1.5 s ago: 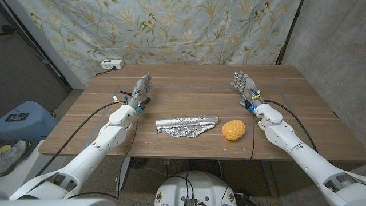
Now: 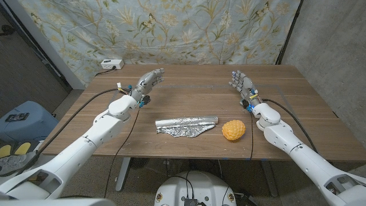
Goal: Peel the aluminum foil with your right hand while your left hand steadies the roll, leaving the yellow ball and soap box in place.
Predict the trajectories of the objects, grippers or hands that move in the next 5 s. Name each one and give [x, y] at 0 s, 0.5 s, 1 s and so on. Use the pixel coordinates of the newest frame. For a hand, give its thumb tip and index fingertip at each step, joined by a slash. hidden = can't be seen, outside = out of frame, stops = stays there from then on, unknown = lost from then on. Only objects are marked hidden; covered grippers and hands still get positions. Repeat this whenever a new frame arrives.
left robot hand: [162, 80]/[163, 69] [165, 80]/[167, 70] [167, 80]/[170, 70] [170, 82]/[174, 72] [173, 84]/[178, 76] [175, 86]/[182, 84] [177, 88]/[185, 89] [180, 91]/[186, 94] [182, 95]/[188, 98] [183, 98]/[189, 103] [184, 102]/[190, 107]
right robot hand: [229, 83]/[233, 72] [230, 82]/[234, 71] [230, 80]/[234, 69] [230, 80]/[234, 69] [231, 78]/[235, 67] [231, 77]/[236, 66] [233, 75]/[237, 64] [233, 74]/[237, 63] [234, 72]/[238, 62] [235, 72]/[240, 61] [237, 71]/[242, 61]

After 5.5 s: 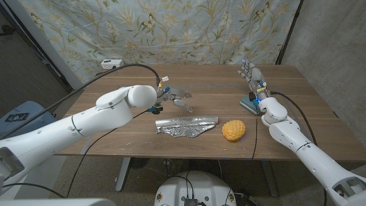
left robot hand: [185, 106]/[192, 111] [186, 110]/[192, 113] [186, 113]/[193, 115] [187, 116]/[193, 116] [188, 118]/[193, 117] [189, 119]/[193, 116] [191, 121]/[193, 115] [191, 122]/[194, 115] [192, 123]/[195, 114] stops
right robot hand: [238, 72]/[244, 61] [240, 72]/[246, 62] [242, 73]/[248, 62] [244, 74]/[251, 63] [246, 74]/[253, 63] [247, 73]/[254, 63] [248, 75]/[255, 65] [248, 77]/[256, 67] [249, 78]/[257, 68] [250, 79]/[258, 70] [252, 80]/[260, 71]

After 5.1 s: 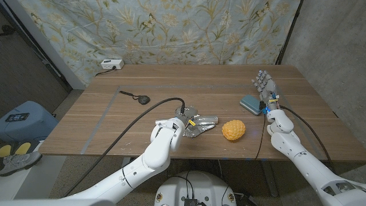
aluminum foil roll: [186, 124] [186, 124] [186, 123] [186, 122] [186, 121] [186, 120] [186, 119] [186, 118] [187, 115] [187, 113] [187, 111]
left robot hand: [193, 125]/[197, 116] [193, 125]/[197, 116] [193, 124]/[197, 116] [193, 124]/[197, 116] [193, 123]/[196, 115] [193, 122]/[196, 115] [193, 121]/[196, 114] [193, 119]/[196, 113] [193, 116]/[196, 109] [193, 113]/[196, 106] [194, 111]/[196, 104]
right robot hand: [252, 80]/[260, 72] [253, 82]/[261, 73] [253, 83]/[261, 74] [254, 84]/[262, 76] [253, 86]/[262, 78] [253, 88]/[262, 79] [253, 89]/[262, 80] [253, 89]/[261, 81] [252, 88]/[260, 80] stops

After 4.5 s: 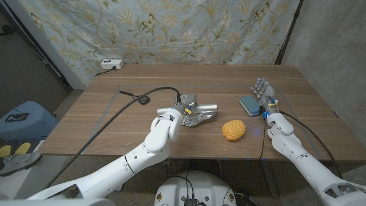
aluminum foil roll: [187, 113] [187, 111] [188, 108] [189, 106] [191, 105] [192, 105] [193, 104] [194, 104] [195, 103] stops
left robot hand: [193, 113]/[196, 106] [194, 111]/[196, 104] [194, 109]/[196, 102] [196, 106]/[197, 99] [198, 104]/[199, 97] [199, 103]/[200, 96] [200, 103]/[200, 95] [200, 101]/[200, 93] [201, 99]/[201, 92] [203, 98]/[202, 92] [204, 97]/[204, 93]

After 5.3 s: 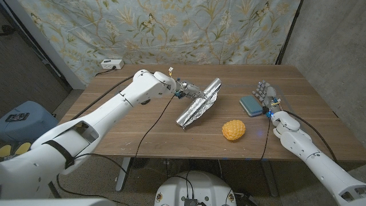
aluminum foil roll: [199, 104] [200, 104] [202, 103] [203, 102] [205, 101] [208, 101] [213, 100] [216, 100] stops
left robot hand: [205, 97]/[205, 93] [207, 95]/[207, 93] [208, 95]/[208, 93] [209, 94]/[209, 94] [210, 92]/[209, 94] [213, 91]/[211, 93] [217, 90]/[214, 93] [219, 90]/[215, 93] [216, 90]/[213, 94] [213, 91]/[212, 96] [214, 91]/[213, 98]
right robot hand: [253, 92]/[260, 82] [252, 93]/[259, 84] [252, 94]/[259, 84] [252, 91]/[258, 81] [253, 87]/[258, 76] [252, 86]/[257, 76] [251, 87]/[254, 76] [249, 88]/[252, 78] [247, 88]/[248, 78] [245, 87]/[246, 77] [245, 87]/[244, 77]

